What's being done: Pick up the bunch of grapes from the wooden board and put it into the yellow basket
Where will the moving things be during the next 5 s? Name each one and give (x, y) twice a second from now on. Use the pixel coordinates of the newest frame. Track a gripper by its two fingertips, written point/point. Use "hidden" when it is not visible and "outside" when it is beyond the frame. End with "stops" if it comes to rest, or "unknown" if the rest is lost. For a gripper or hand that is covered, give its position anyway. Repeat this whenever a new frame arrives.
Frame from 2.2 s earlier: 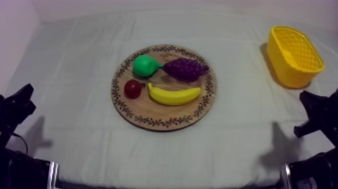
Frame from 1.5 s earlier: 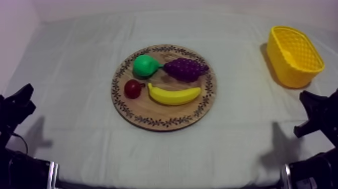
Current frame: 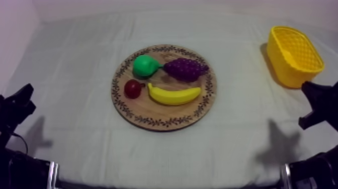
robot's right gripper: (307, 90)/(307, 90) (303, 72)/(303, 71) (292, 46)/(292, 46) (272, 28)/(272, 27) (247, 22)/(247, 21) (228, 18)/(228, 18) (212, 25)/(212, 25) (198, 37)/(200, 34) (189, 51)/(197, 28) (187, 60)/(195, 35) (189, 74)/(196, 51)

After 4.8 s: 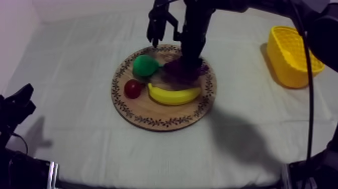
purple bunch of grapes: (185, 70) (185, 70) (185, 64) (194, 31) (237, 19) (280, 7) (301, 18) (302, 36) (298, 51) (292, 64) (292, 64)
robot's right gripper: (188, 69)/(196, 45) (190, 80)/(196, 58) (191, 76)/(196, 59) (197, 48)/(206, 30) (226, 15)/(241, 1) (271, 6)/(290, 0) (294, 28)/(313, 27) (295, 48)/(313, 48) (292, 46)/(314, 46) (302, 37)/(324, 37) (311, 43)/(328, 43)

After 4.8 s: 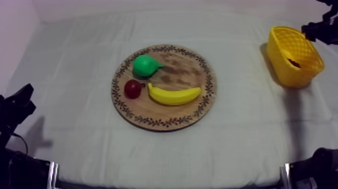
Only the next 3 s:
robot's right gripper: (308, 39)/(328, 39) (312, 52)/(328, 52) (308, 75)/(326, 74) (306, 98)/(320, 95) (312, 97)/(314, 97) stops

